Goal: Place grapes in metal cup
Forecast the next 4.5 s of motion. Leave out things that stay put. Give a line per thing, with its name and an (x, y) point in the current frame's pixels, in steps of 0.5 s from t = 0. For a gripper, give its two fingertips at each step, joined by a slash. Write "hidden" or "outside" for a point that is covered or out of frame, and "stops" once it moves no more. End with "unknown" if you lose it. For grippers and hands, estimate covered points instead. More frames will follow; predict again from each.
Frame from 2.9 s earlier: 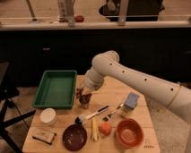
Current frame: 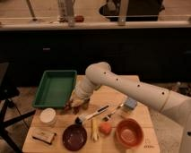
bunch of red grapes: (72, 107) (72, 106) (74, 102) (76, 99) (78, 97) (79, 96) (80, 96) (81, 96) (81, 98) (81, 99)
robot's right gripper: (72, 104)/(72, 102) (71, 103)/(70, 101) (74, 100)/(73, 98) (77, 97)/(77, 95) (78, 95)/(78, 93) (78, 94)/(78, 92) (80, 95)/(80, 93) (82, 95)/(82, 94) (82, 99)/(81, 92) (83, 105)/(81, 88)

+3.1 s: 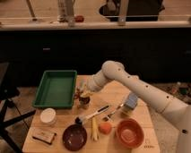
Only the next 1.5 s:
robot's right gripper: (81, 95)/(80, 93) (82, 96)/(82, 94) (82, 100)/(81, 91) (83, 105)/(81, 88)

